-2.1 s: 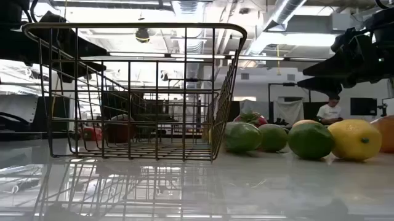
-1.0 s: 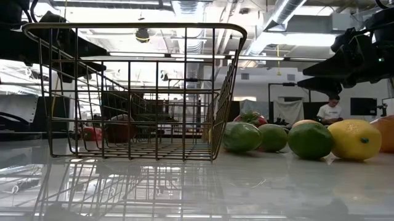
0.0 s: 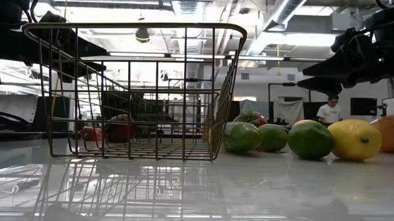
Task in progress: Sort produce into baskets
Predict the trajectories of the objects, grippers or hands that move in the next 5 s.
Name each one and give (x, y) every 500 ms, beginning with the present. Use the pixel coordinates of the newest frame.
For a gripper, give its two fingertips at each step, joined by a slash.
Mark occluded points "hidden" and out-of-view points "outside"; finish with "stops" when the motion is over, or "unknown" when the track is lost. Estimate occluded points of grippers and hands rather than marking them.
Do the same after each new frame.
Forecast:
robot's left gripper: (106, 67)/(106, 54) (106, 67)/(106, 54) (106, 67)/(106, 54) (106, 67)/(106, 54) (106, 68)/(106, 53) (105, 70)/(107, 50) (105, 48)/(107, 31) (98, 86)/(102, 78) (103, 101)/(114, 94) (92, 110)/(108, 106) (88, 134)/(105, 133)
robot's right gripper: (303, 76)/(298, 88) (303, 76)/(298, 88) (303, 76)/(298, 88) (303, 76)/(298, 88) (299, 62)/(295, 76) (299, 42)/(295, 58) (295, 17)/(291, 36) outside/(280, 16) outside/(280, 12) outside outside

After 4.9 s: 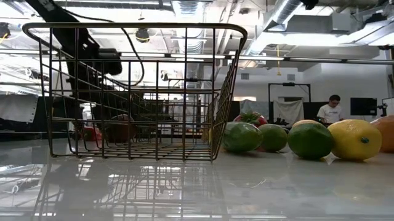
small red pepper: (92, 134) (91, 132) (106, 115) (145, 76) (190, 121) (199, 135) stops
dark red apple: (121, 129) (121, 129) (121, 129) (121, 129) (120, 129) (119, 129) (119, 129) (119, 129) (116, 123) (109, 109) (110, 61)
green cucumber: (241, 137) (241, 137) (241, 137) (241, 137) (241, 137) (241, 137) (241, 137) (245, 136) (253, 136) stops
robot's left gripper: (86, 132)/(103, 131) (87, 136)/(96, 137) (108, 112)/(114, 112) (149, 75)/(154, 72) (146, 70)/(155, 66) (108, 76)/(116, 76) (108, 111)/(119, 105) (113, 120)/(123, 116) (115, 133)/(124, 132) (104, 119)/(111, 117) (104, 70)/(108, 55)
robot's right gripper: outside outside outside outside outside outside/(269, 1) outside stops

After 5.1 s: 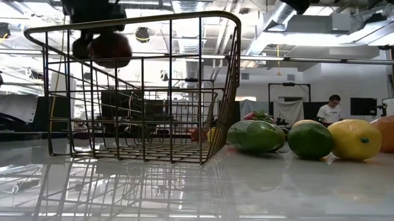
dark red apple: (110, 50) (155, 75) (186, 123) (164, 125) (156, 126) (148, 126) (153, 126) stops
small purple eggplant: (80, 135) (80, 135) (80, 135) (80, 135) (80, 135) (80, 135) (81, 134) (79, 126) (106, 92) hidden hidden
robot's left gripper: (109, 64)/(113, 45) (132, 56)/(134, 30) (104, 59)/(112, 54) (88, 86)/(94, 90) (85, 109)/(91, 115) (84, 126)/(89, 131) (75, 138)/(77, 141) (77, 129)/(78, 129) (104, 97)/(104, 97) (146, 72)/(146, 71) (147, 84)/(153, 80)

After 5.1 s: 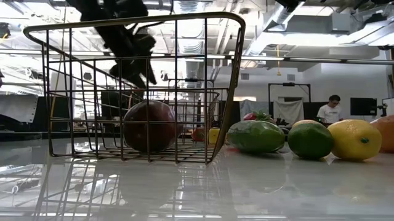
dark red apple: (152, 126) (152, 126) (152, 126) (151, 126) (145, 126) (138, 125) stops
long red chili pepper: hidden hidden hidden hidden hidden hidden hidden hidden (259, 118) (228, 125) (197, 132)
robot's left gripper: (148, 88)/(155, 83) (171, 57)/(177, 51) (183, 50)/(187, 45) (172, 20)/(176, 15) outside (167, 11)/(171, 5) (156, 36)/(161, 32) (139, 33)/(144, 27) (130, 23)/(133, 14) (132, 21)/(135, 13) (131, 25)/(134, 17)
robot's right gripper: outside outside/(258, 5) (254, 65)/(253, 71) (251, 93)/(251, 97) (219, 91)/(223, 95) (234, 112)/(240, 113) (240, 137)/(247, 136) (244, 140)/(248, 140) (244, 116)/(248, 115) (189, 44)/(195, 48) (207, 67)/(211, 71)

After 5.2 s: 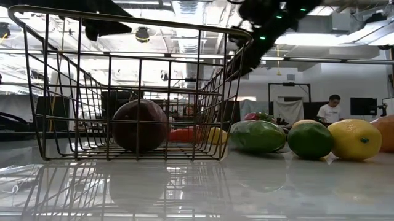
yellow corn cob: (217, 136) (217, 136) (217, 136) (217, 136) (219, 135) (220, 134) (220, 135) (221, 136) (221, 136) (230, 127) hidden
robot's right gripper: (225, 80)/(229, 82) (237, 113)/(237, 114) (225, 123)/(221, 124) (218, 127)/(212, 131) (237, 139)/(229, 143) (246, 141)/(241, 142) (247, 112)/(246, 113) (229, 134)/(229, 133) (232, 141)/(231, 139) (240, 136)/(240, 134) (221, 82)/(224, 82)

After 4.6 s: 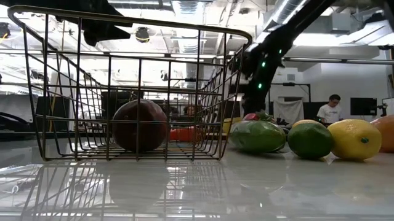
dark red apple: (140, 125) (140, 125) (140, 125) (140, 125) (140, 125) (140, 125) (140, 125) (140, 125) (140, 125) (140, 125) (104, 123)
orange-yellow lemon: (306, 134) (306, 134) (306, 134) (306, 134) (306, 134) (306, 134) (302, 134) (288, 113) (258, 63) (205, 39) (167, 129)
robot's left gripper: (129, 35)/(131, 26) (131, 29)/(133, 20) (131, 26)/(133, 16) (131, 31)/(132, 21) (131, 29)/(133, 20) (131, 26)/(133, 17) stops
robot's right gripper: (243, 129)/(243, 126) (209, 71)/(212, 73) (212, 70)/(214, 72) (257, 81)/(254, 84) (315, 97)/(293, 101) (319, 122)/(291, 119) (322, 143)/(292, 135) (321, 137)/(300, 132) (251, 51)/(238, 58) (198, 2)/(190, 25) (209, 17)/(200, 38)

